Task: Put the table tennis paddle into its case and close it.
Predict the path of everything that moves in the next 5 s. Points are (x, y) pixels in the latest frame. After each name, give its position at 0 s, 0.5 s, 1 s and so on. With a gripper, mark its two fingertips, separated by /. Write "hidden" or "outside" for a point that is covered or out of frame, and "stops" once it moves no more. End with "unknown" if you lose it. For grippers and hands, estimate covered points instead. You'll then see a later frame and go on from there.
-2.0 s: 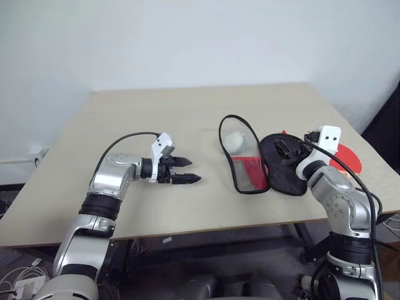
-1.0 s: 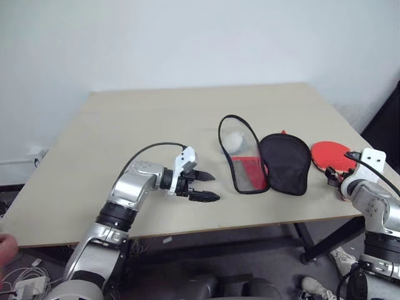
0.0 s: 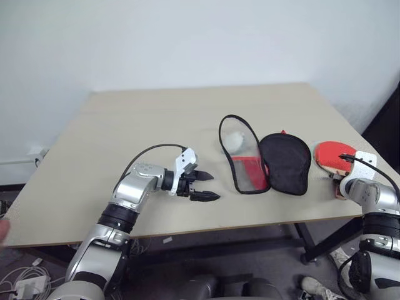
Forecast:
red table tennis paddle: (338, 164) (301, 153) (281, 152) (281, 155) (285, 157) stops
red and black paddle case: (264, 158) (264, 158) (262, 158) (261, 157) (267, 157) (281, 155) (283, 158) (284, 161) stops
left gripper: (214, 178)/(221, 197) (215, 176)/(221, 195) (215, 175)/(221, 194) (213, 170)/(220, 189) (219, 156)/(227, 174) (270, 159)/(279, 175) (269, 161)/(278, 174) (269, 164)/(278, 172) (268, 167)/(277, 175) (267, 173)/(274, 179) (265, 179)/(270, 183)
right gripper: (334, 173)/(346, 171) (297, 165)/(307, 163) (276, 164)/(287, 162) (277, 157)/(295, 155) (309, 104)/(343, 107) (329, 102)/(364, 105) (339, 112)/(373, 113) (349, 121)/(382, 121) (355, 128)/(388, 126) (357, 131)/(389, 130) (357, 136)/(389, 134)

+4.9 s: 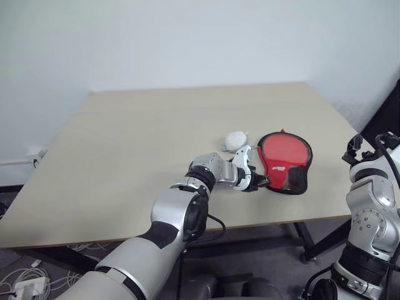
red table tennis paddle: (286, 157) (286, 157) (286, 157) (286, 157) (283, 158) (280, 159) (280, 159) (282, 160) (282, 162) stops
red and black paddle case: (285, 162) (285, 162) (285, 162) (285, 162) (282, 163) (280, 164) (280, 164) (282, 165) (282, 167) stops
blue and white plush keychain: (235, 142) (235, 142) (235, 142) (235, 142) (233, 145) (232, 148) stops
left gripper: (266, 178)/(271, 182) (267, 177)/(273, 181) (269, 172)/(277, 176) (269, 171)/(276, 174) (261, 178)/(268, 173) (255, 184)/(261, 172) (256, 183)/(260, 172) (256, 183)/(261, 174) (257, 184)/(261, 175) stops
right gripper: (358, 134)/(390, 133) (349, 139)/(380, 137) (308, 152)/(336, 148) (301, 156)/(328, 151) (301, 161)/(327, 157) (299, 168)/(326, 165) (298, 176)/(324, 176) (295, 182)/(325, 182) (291, 187)/(321, 187) (290, 191)/(320, 192) (295, 180)/(323, 180)

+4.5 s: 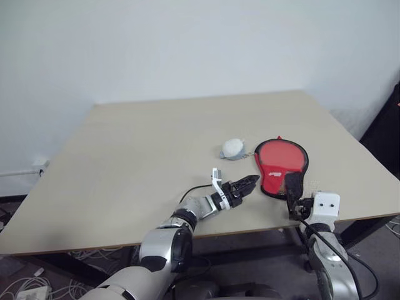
red table tennis paddle: (282, 163) (279, 163) (279, 162) (275, 166) (270, 170) (264, 171) (264, 169) (262, 164) (262, 158) (258, 154) (259, 154)
red and black paddle case: (282, 168) (279, 168) (279, 167) (276, 171) (270, 175) (264, 175) (264, 174) (262, 168) (262, 163) (258, 160) (259, 159)
blue and white plush keychain: (234, 149) (232, 149) (231, 149) (229, 153) (225, 157) (219, 159) (219, 156) (216, 151) (212, 145) (208, 142) (210, 141)
left gripper: (256, 185)/(260, 176) (254, 183)/(258, 175) (253, 183)/(256, 175) (247, 185)/(254, 177) (241, 186)/(250, 178) (234, 184)/(242, 176) (234, 181)/(241, 172) (233, 176)/(240, 168) (222, 164)/(231, 161) (212, 143)/(221, 151) (201, 151)/(208, 167)
right gripper: (290, 191)/(320, 192) (295, 180)/(323, 180) (293, 187)/(320, 186) (291, 187)/(319, 187) (289, 186)/(319, 187) (289, 191)/(319, 191) (286, 187)/(315, 187) (285, 177)/(312, 178) (286, 164)/(312, 164) (261, 161)/(286, 156) (241, 165)/(264, 157)

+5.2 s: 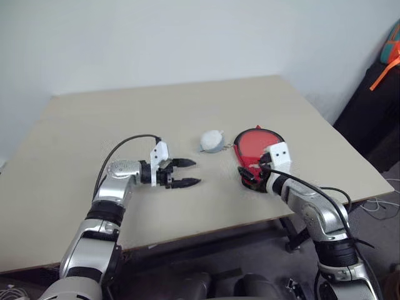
red table tennis paddle: (261, 154) (264, 155) (266, 155) (266, 155) (252, 168) (238, 180) (231, 191) (230, 197) stops
red and black paddle case: (261, 160) (264, 160) (264, 160) (265, 159) (252, 172) (239, 184) (233, 196) (231, 206) stops
blue and white plush keychain: (212, 141) (214, 141) (216, 141) (217, 142) (205, 151) (193, 160) (191, 163) (192, 164) (192, 164) (190, 165) (188, 165)
left gripper: (196, 163)/(201, 180) (212, 167)/(212, 189) (219, 164)/(219, 187) (209, 169)/(211, 189) (202, 170)/(205, 189) (195, 170)/(198, 189) (193, 170)/(196, 188) (193, 169)/(194, 188) (190, 162)/(192, 180) (185, 141)/(192, 156) (188, 151)/(202, 169)
right gripper: (239, 167)/(261, 158) (233, 179)/(248, 163) (242, 182)/(249, 169) (244, 183)/(250, 170) (240, 196)/(246, 187) (237, 209)/(242, 204) (232, 219)/(237, 213) (228, 219)/(236, 206) (231, 181)/(241, 174) (221, 177)/(235, 173) (212, 181)/(231, 174)

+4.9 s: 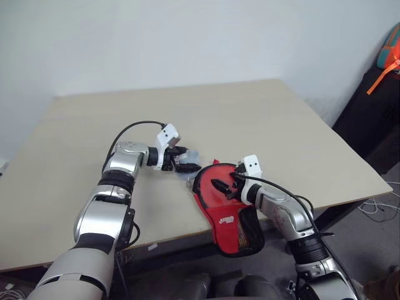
red table tennis paddle: (228, 199) (229, 200) (229, 201) (230, 201) (230, 202) (231, 202) (231, 202) (230, 201) (229, 201) (225, 202) (221, 204)
red and black paddle case: (229, 208) (230, 208) (231, 209) (231, 209) (232, 210) (232, 210) (231, 210) (231, 209) (230, 209) (226, 210) (223, 212)
blue and white plush keychain: (188, 164) (189, 168) (191, 172) (208, 158) (221, 155) (234, 151) (224, 151) (214, 149) (211, 148) (207, 150) (202, 152)
left gripper: (188, 149)/(202, 167) (189, 158)/(201, 173) (191, 166)/(201, 178) (209, 154)/(217, 164) (223, 153)/(231, 162) (238, 152)/(244, 161) (227, 142)/(236, 152) (211, 156)/(218, 168) (224, 178)/(230, 193) (224, 183)/(229, 202) (216, 186)/(221, 204)
right gripper: (211, 181)/(230, 174) (214, 183)/(233, 175) (217, 185)/(236, 176) (217, 190)/(233, 179) (217, 190)/(234, 180) (218, 191)/(235, 181) (224, 192)/(244, 181) (240, 168)/(261, 163) (244, 147)/(264, 145) (235, 139)/(255, 137) (225, 155)/(241, 151)

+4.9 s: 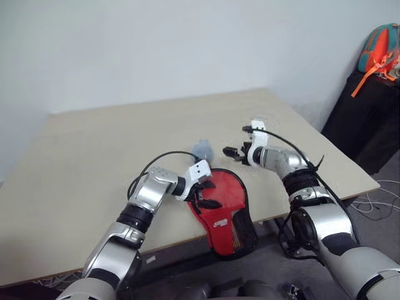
red table tennis paddle: (221, 204) (221, 204) (220, 204) (219, 205) (215, 210) (213, 212) (223, 211) (222, 211) stops
red and black paddle case: (223, 212) (223, 212) (222, 212) (220, 214) (215, 219) (213, 222) (223, 219) (223, 221) (223, 221) (220, 221) (219, 221)
blue and white plush keychain: (202, 152) (202, 152) (202, 152) (202, 151) (204, 152) (205, 152) (215, 151) (215, 151) (215, 151) (211, 151) (211, 151)
left gripper: (216, 186)/(222, 205) (213, 184)/(219, 201) (211, 180)/(219, 195) (211, 177)/(220, 191) (213, 177)/(221, 192) (209, 184)/(214, 200) (203, 182)/(208, 200) (208, 182)/(212, 200) (209, 185)/(211, 203) (206, 188)/(209, 207) (205, 189)/(208, 208)
right gripper: (223, 150)/(241, 146) (230, 173)/(243, 171) (236, 184)/(243, 182) (239, 189)/(242, 186) (238, 195)/(241, 192) (237, 199)/(240, 196) (244, 190)/(248, 186) (248, 193)/(252, 190) (246, 167)/(256, 164) (226, 157)/(244, 154) (208, 169)/(224, 165)

